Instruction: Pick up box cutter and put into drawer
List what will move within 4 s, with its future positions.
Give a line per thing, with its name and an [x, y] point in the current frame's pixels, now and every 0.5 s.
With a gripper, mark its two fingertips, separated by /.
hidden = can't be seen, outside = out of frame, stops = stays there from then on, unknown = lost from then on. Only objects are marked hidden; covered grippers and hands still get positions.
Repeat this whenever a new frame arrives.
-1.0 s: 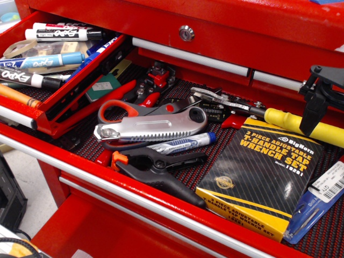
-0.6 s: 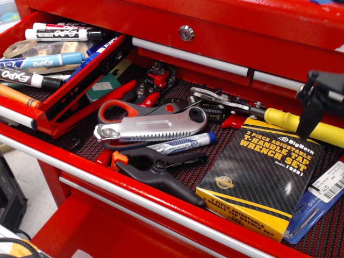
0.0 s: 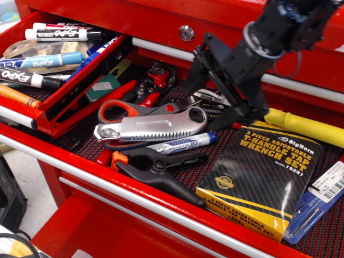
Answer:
silver box cutter: [152, 127] [152, 127] [152, 127] [153, 121] [156, 119] [138, 105] [84, 55] [50, 32] [29, 43]
black spring clamp with orange tips: [160, 171] [160, 171] [160, 171] [161, 170] [169, 175] stops
black robot gripper: [187, 93]/[210, 128] [155, 100]/[169, 135] [145, 114]/[157, 149] [148, 110]/[158, 143] [150, 109]/[160, 140] [136, 95]/[147, 124] [88, 47]/[97, 76] [50, 28]/[51, 55] [24, 39]/[30, 65]

